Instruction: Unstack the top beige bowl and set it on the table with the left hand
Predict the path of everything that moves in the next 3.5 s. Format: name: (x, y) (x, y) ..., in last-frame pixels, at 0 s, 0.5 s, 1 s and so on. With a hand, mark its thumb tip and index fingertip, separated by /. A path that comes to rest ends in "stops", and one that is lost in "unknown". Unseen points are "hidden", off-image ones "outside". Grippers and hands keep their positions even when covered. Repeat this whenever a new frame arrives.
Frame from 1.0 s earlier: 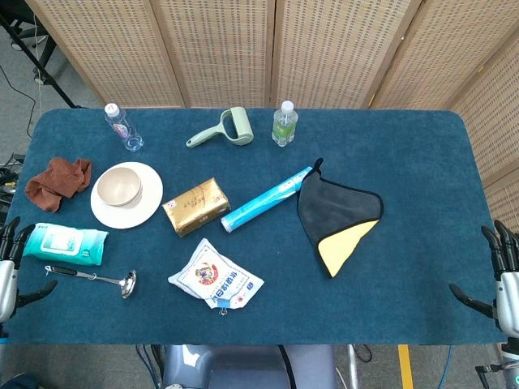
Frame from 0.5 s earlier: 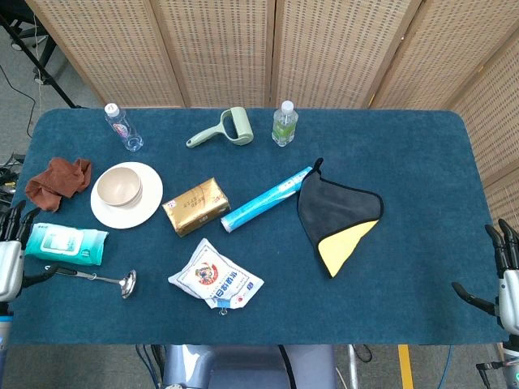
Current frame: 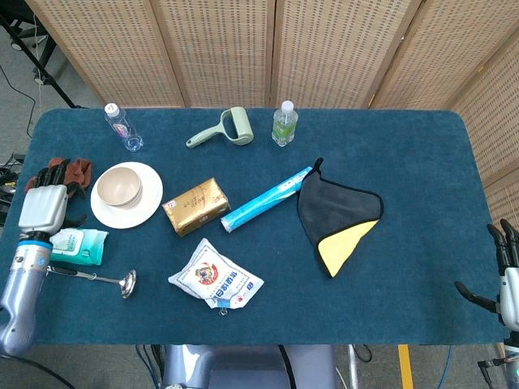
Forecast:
beige bowl: (118, 186) (118, 186) (118, 186) (118, 186) (114, 181) (130, 193) (144, 231) (144, 236)
left robot hand: (86, 216)/(84, 197) (105, 205)/(105, 194) (109, 207)/(110, 197) (112, 206)/(113, 201) (109, 201)/(110, 198) (121, 215)/(123, 212) (131, 255)/(134, 245) (130, 272)/(138, 241)

